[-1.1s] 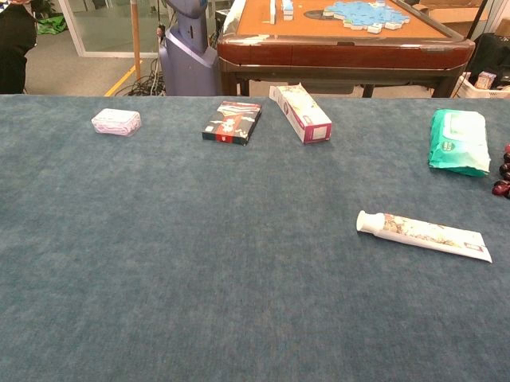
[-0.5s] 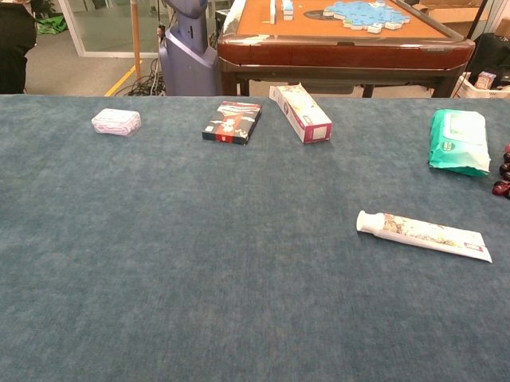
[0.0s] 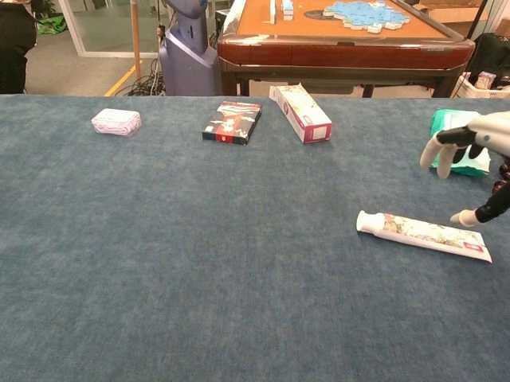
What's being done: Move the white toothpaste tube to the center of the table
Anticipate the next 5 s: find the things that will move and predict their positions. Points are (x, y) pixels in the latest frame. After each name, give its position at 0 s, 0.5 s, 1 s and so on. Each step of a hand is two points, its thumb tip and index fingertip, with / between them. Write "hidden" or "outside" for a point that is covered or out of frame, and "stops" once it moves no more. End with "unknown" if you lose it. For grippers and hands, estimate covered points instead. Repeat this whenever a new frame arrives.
white floral toothpaste tube: (424, 235) (424, 236) (426, 241) (428, 241) (429, 242) (418, 237) (385, 203) (346, 182) (312, 189) (289, 191) (280, 198)
left robot hand: outside outside outside outside outside outside outside (12, 208)/(67, 143) (50, 223)/(146, 160) (86, 232)/(188, 173) (103, 243)/(206, 191)
right robot hand: (453, 220)/(443, 175) (422, 249)/(407, 209) (409, 268)/(388, 228) (412, 258)/(397, 229) (410, 253)/(401, 228) (392, 241)/(384, 217) (362, 206)/(349, 183) (321, 189)/(306, 166) (288, 198)/(271, 175) (265, 200)/(249, 177) (256, 206)/(240, 184)

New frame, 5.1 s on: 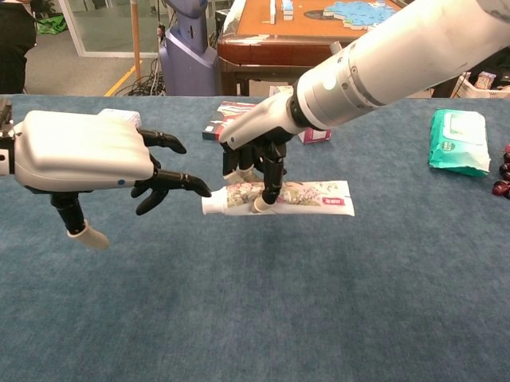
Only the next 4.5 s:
white floral toothpaste tube: (278, 199) (279, 199) (278, 196) (276, 193) (275, 192) (279, 187) (286, 180) (284, 204) (257, 205) (257, 191)
left robot hand: (107, 245)/(210, 195) (102, 250)/(206, 202) (99, 256)/(203, 208) (97, 262)/(196, 218) (101, 262)/(191, 224) (95, 252)/(186, 209) (80, 237)/(178, 183) (42, 228)/(139, 166) (35, 227)/(131, 162) (9, 200)/(87, 122)
right robot hand: (254, 208)/(238, 185) (254, 210)/(240, 188) (251, 208)/(240, 189) (247, 206)/(237, 186) (244, 205)/(233, 185) (249, 200)/(238, 178) (259, 190)/(248, 168) (268, 207)/(255, 182) (270, 194)/(241, 159) (359, 126)/(320, 58)

